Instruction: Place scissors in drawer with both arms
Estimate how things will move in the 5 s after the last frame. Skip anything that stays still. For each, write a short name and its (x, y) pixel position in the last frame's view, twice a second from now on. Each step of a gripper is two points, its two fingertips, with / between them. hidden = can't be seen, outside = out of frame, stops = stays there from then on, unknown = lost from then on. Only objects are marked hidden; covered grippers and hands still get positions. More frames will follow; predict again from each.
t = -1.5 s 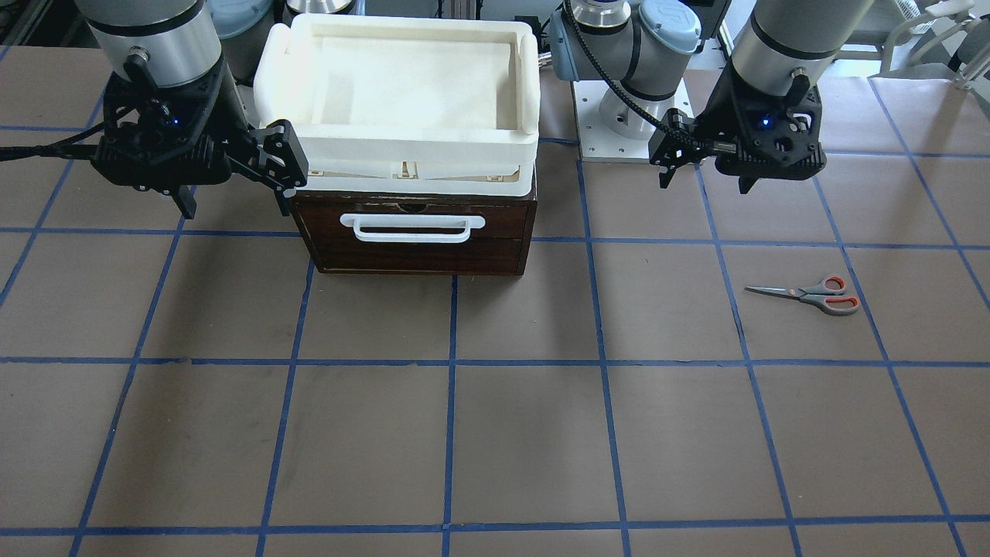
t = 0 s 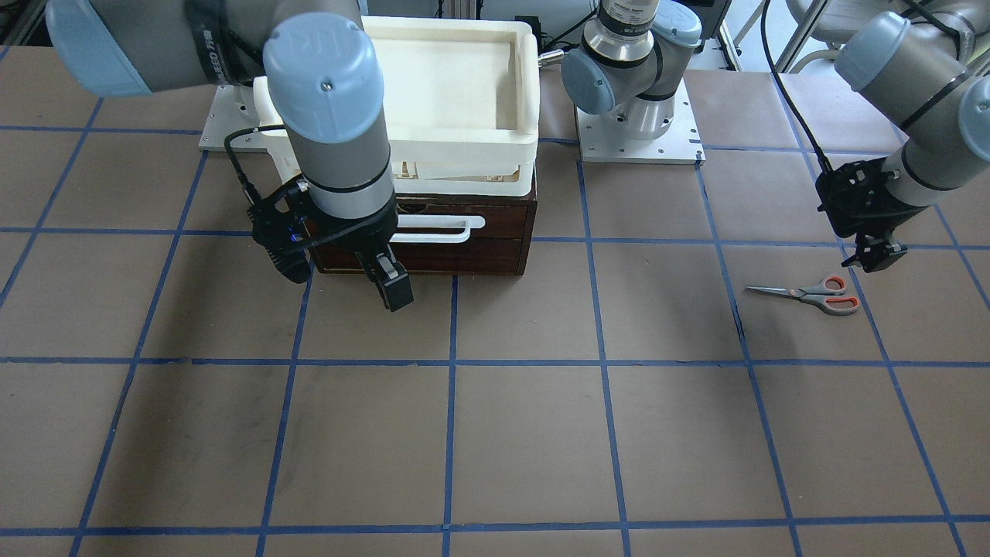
robot's left gripper: (850, 272)/(830, 224) (840, 300)/(827, 255) (824, 306)/(814, 264) (816, 305)/(804, 264) (811, 307)/(799, 266) (810, 308)/(798, 267) (807, 310)/(795, 271) (804, 309)/(794, 277) (799, 304)/(794, 287) (800, 306)/(795, 290) (827, 316)/(819, 299)
robot's right gripper: (407, 308)/(380, 252) (428, 310)/(410, 252) (428, 302)/(414, 244) (426, 291)/(415, 233) (422, 284)/(412, 226) (421, 283)/(412, 225) (422, 285)/(412, 227) (422, 286)/(412, 230) (422, 286)/(412, 229) (426, 299)/(415, 243) (429, 312)/(413, 256)

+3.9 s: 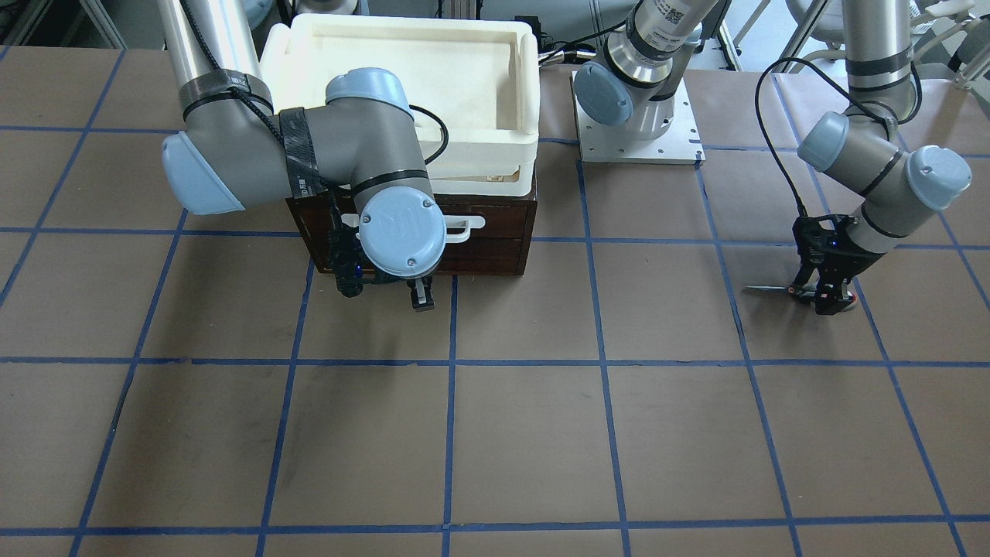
orange-handled scissors: (814, 294) (822, 297) (831, 300) (828, 296) (826, 293) (798, 281) (748, 264) (699, 246) (699, 245) (693, 246) (685, 247)
wooden drawer with white handle: (416, 170) (416, 177) (416, 183) (415, 193) (415, 203) (414, 212) (414, 220) (413, 229) (410, 242) (409, 251) (408, 260)
robot's left gripper: (800, 305)/(794, 285) (799, 306)/(794, 289) (820, 313)/(813, 297) (852, 321)/(842, 301) (857, 317)/(841, 294) (764, 289)/(748, 264) (692, 263)/(679, 239) stops
robot's right gripper: (422, 286)/(412, 229) (425, 295)/(414, 238) (429, 310)/(414, 255) (424, 321)/(405, 266) (428, 336)/(407, 280) (432, 348)/(410, 292) (434, 361)/(411, 304) (432, 372)/(409, 315) (427, 386)/(404, 328) (421, 397)/(398, 338) (419, 407)/(394, 349)

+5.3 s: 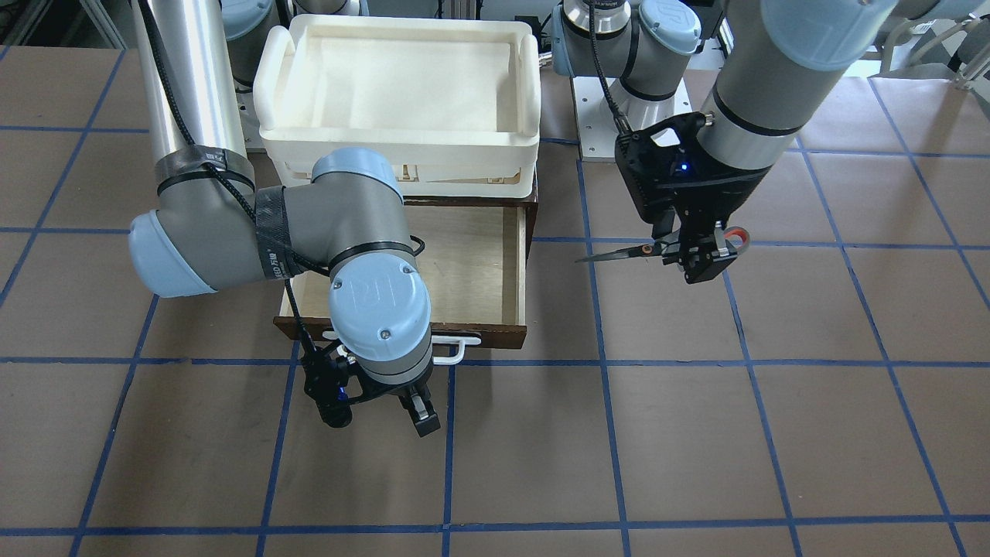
orange-handled scissors: (681, 248) (626, 236) (583, 229) (563, 234) (540, 239) (492, 252) (444, 264) (423, 273) (422, 279) stops
robot's left gripper: (667, 266)/(655, 242) (586, 249)/(581, 224) (572, 245)/(568, 220) (563, 244)/(560, 220) (520, 258)/(518, 234) (456, 287)/(455, 263) (419, 285)/(418, 262) (413, 286)/(412, 263) (412, 286)/(411, 264) (413, 298)/(408, 245) (426, 294)/(408, 237)
robot's right gripper: (421, 412)/(396, 354) (425, 424)/(399, 365) (425, 428)/(399, 370) (409, 424)/(378, 365) (351, 403)/(297, 355) (282, 354)/(205, 331) (270, 305)/(185, 299) (277, 291)/(193, 287) (276, 278)/(191, 275) (279, 260)/(195, 255) (280, 252)/(196, 248)

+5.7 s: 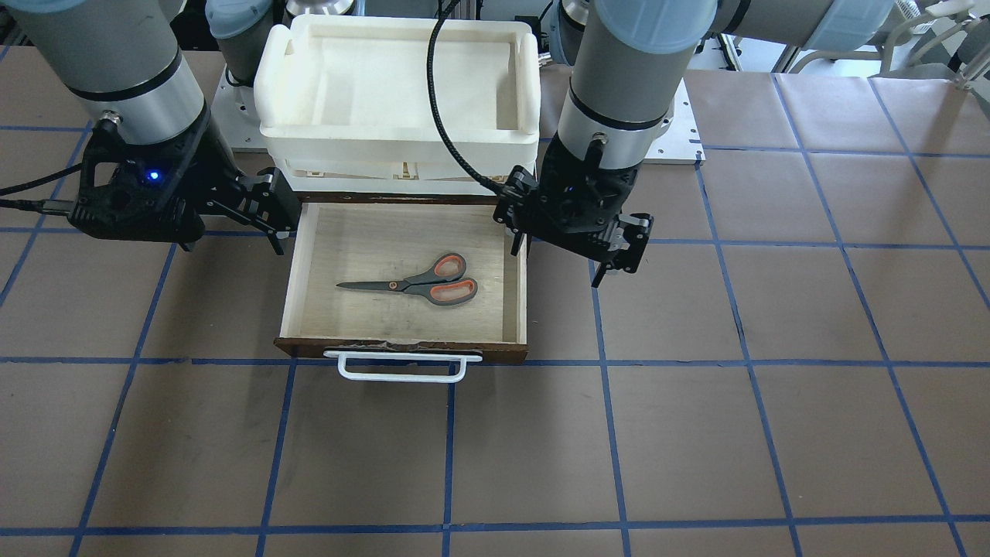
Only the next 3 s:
robot's left gripper: (588, 282)/(516, 252) (676, 230)/(597, 221) (708, 192)/(632, 187) (744, 186)/(668, 186) (747, 189)/(672, 192) (747, 194)/(670, 193) (745, 197)/(667, 194)

